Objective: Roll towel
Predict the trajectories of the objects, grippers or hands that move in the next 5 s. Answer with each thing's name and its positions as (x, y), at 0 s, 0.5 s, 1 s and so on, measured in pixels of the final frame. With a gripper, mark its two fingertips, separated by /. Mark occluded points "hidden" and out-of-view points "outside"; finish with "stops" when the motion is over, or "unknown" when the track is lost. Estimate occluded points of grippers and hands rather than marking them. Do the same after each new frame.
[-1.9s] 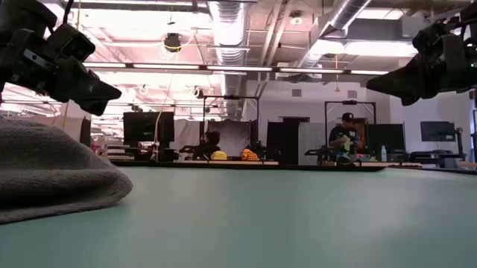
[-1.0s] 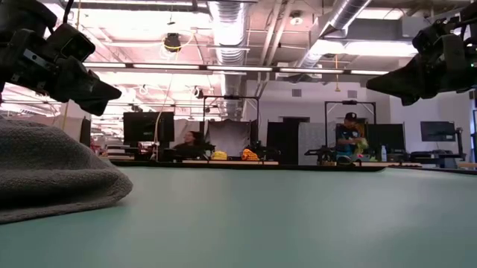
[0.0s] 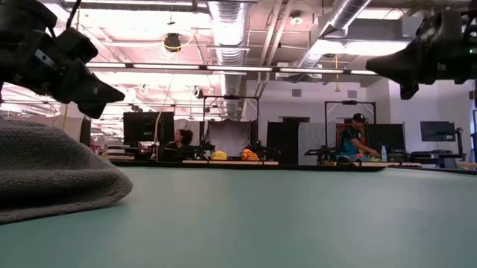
right gripper: (366, 66)/(367, 63) (365, 59)/(368, 53) (364, 54)/(368, 45) (360, 57)/(367, 46) (357, 60)/(366, 47) (358, 62)/(367, 50) (358, 63)/(367, 51) (358, 63)/(367, 51) (358, 63)/(367, 51) (358, 63)/(367, 51) (357, 55)/(366, 41)

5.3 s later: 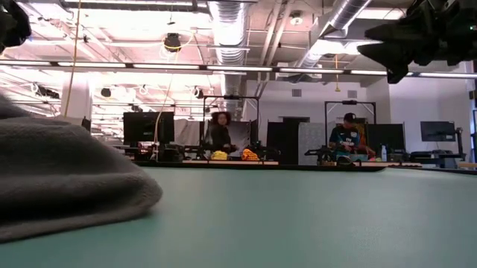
grey towel: (60, 176) (99, 134) (116, 124) (102, 135) (123, 117) (138, 103) (117, 114) (97, 125) (97, 124) (105, 117) (106, 113)
right gripper: (357, 48)/(365, 33) (349, 40)/(357, 23) (267, 24)/(267, 14) (168, 20)/(176, 7) outside outside outside outside (148, 61)/(161, 43) (145, 74)/(157, 54) (152, 83)/(163, 63)

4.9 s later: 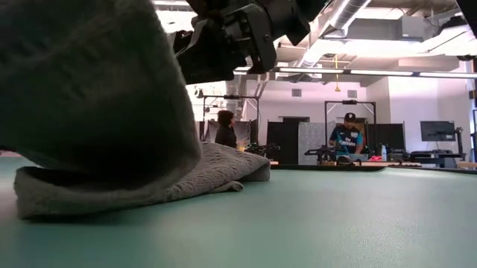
grey towel: (106, 115) (106, 110) (106, 110) (106, 110) (106, 110) (122, 111) (190, 108) (226, 101) (254, 93) (257, 87) (241, 86)
right gripper: (151, 83)/(162, 62) (155, 88)/(165, 70) (157, 110)/(164, 91) (154, 121)/(160, 105) (150, 141)/(153, 134) (179, 113)/(180, 110) (240, 46)/(242, 43) outside outside outside outside

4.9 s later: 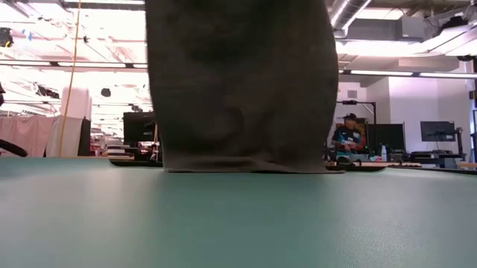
grey towel: (243, 85) (233, 89) (227, 96) (222, 103) (215, 116) (240, 103) (259, 96) (238, 87) (224, 85) (236, 95) (238, 98)
right gripper: outside outside outside outside (279, 21)/(277, 19) (305, 28)/(302, 26) outside outside outside (302, 30)/(299, 28) outside

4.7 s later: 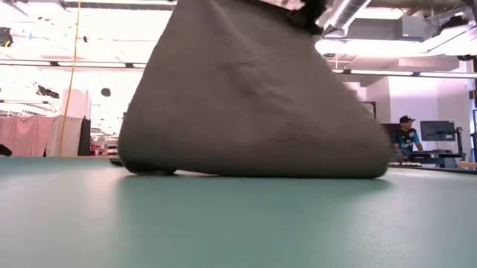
grey towel: (246, 101) (233, 96) (221, 90) (207, 89) (192, 99) (210, 115) (234, 130) (238, 134) (238, 139) (236, 146) (235, 150)
left gripper: outside outside outside outside outside (139, 38)/(142, 34) (152, 54)/(155, 50) (159, 67)/(162, 63) (159, 80)/(162, 76) (161, 98)/(164, 95) (162, 105)/(165, 102)
right gripper: (302, 30)/(299, 28) outside outside outside (273, 15)/(269, 13) (310, 46)/(307, 43) (336, 77)/(333, 74) (337, 84)/(334, 81) (334, 94)/(331, 91) (329, 111)/(326, 108) (329, 120)/(326, 118)

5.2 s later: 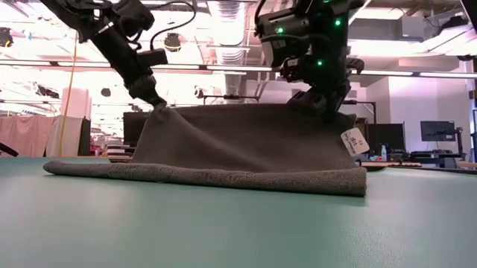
grey towel: (236, 151) (237, 155) (218, 168) (219, 171) (219, 172) (219, 172) (219, 172) (220, 172) (230, 173) (246, 176) (262, 178)
left gripper: (162, 108)/(165, 105) (169, 118)/(172, 115) (172, 120)/(175, 117) (162, 91)/(165, 89) (111, 82)/(125, 83) (70, 79)/(92, 84) (79, 88)/(99, 91) (94, 102)/(113, 103) (89, 119)/(113, 117) (70, 138)/(106, 132) (51, 157)/(99, 147)
right gripper: (328, 123)/(325, 121) (326, 127)/(323, 124) (323, 132)/(331, 125) (309, 131)/(314, 125) (312, 66)/(319, 54) (312, 102)/(302, 96) (309, 181)/(293, 163) (315, 193)/(305, 178) outside outside outside

